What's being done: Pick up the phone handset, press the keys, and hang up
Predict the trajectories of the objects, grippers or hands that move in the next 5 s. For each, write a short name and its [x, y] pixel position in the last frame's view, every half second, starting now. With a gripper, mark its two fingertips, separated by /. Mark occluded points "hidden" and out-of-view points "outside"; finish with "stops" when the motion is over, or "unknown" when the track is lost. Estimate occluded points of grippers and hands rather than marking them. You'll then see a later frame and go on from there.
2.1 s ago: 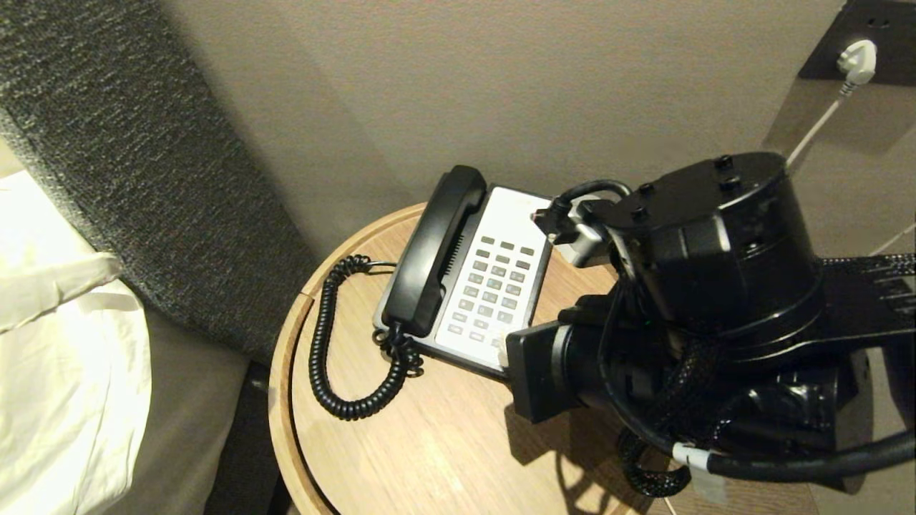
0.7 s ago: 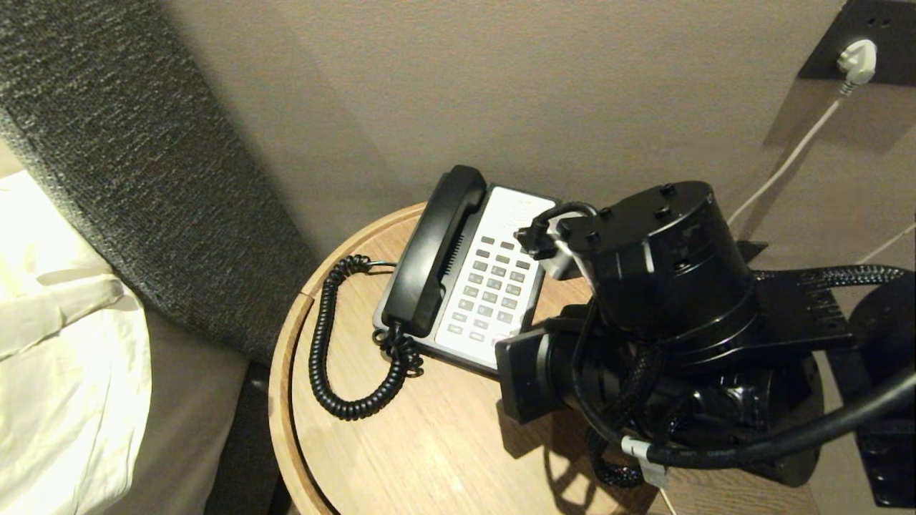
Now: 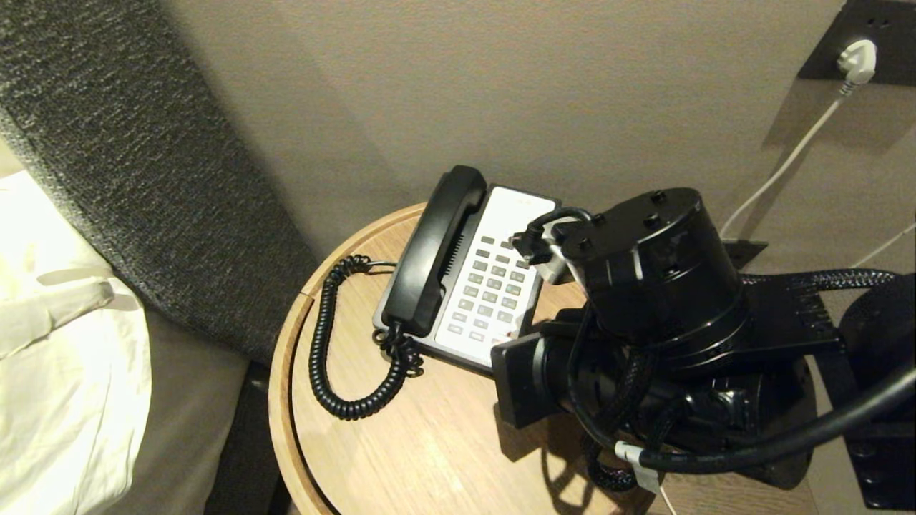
robot's left gripper: [111, 290]/[113, 290] [113, 304]/[115, 304] [113, 308]/[115, 309] [109, 313]/[110, 313] [118, 325]/[119, 326] [119, 337]/[121, 337] [117, 338]/[119, 339] [116, 344]/[118, 345] [115, 353]/[117, 353] stops
robot's right gripper: [492, 341]/[494, 340] [493, 333]/[495, 332] [494, 330]/[496, 329] [494, 330]/[496, 329] [499, 317]/[501, 316] [496, 324]/[498, 324] [495, 330]/[497, 329] [496, 337]/[498, 336] [491, 335]/[493, 334] stops

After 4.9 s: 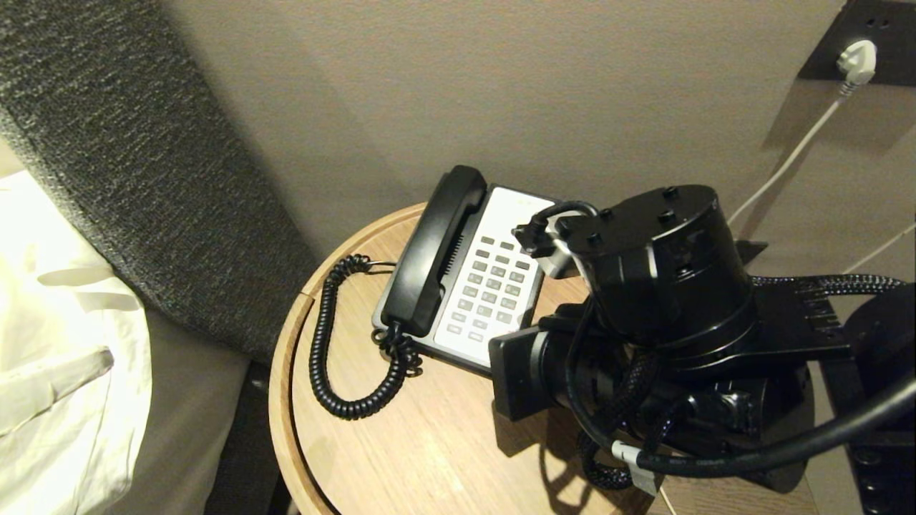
robot's left gripper: [111, 356]/[113, 357] [110, 355]/[112, 356] [109, 359]/[111, 360] [109, 359]/[110, 360] [108, 361]/[110, 361] [109, 367]/[111, 368] [88, 404]/[91, 404] [3, 498]/[6, 496] outside outside outside
robot's right gripper: [485, 334]/[487, 333] [486, 337]/[488, 336] [485, 334]/[487, 333] [487, 335]/[489, 334] [491, 336]/[493, 335] [495, 329]/[497, 328] [514, 309]/[517, 308] [549, 295]/[552, 295] [576, 301]/[578, 300] [602, 304]/[604, 303] [695, 338]/[697, 338]

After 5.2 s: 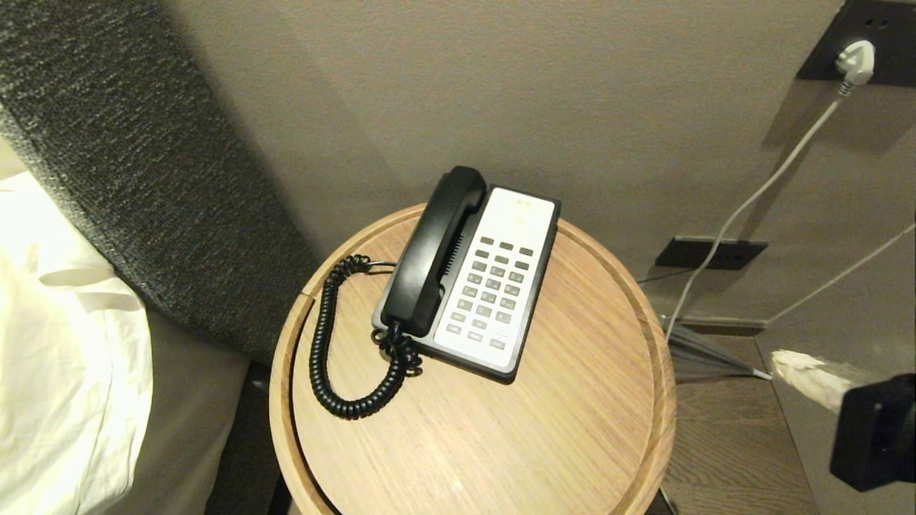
robot's right gripper: [768, 347]/[770, 346] outside outside outside outside outside outside stops

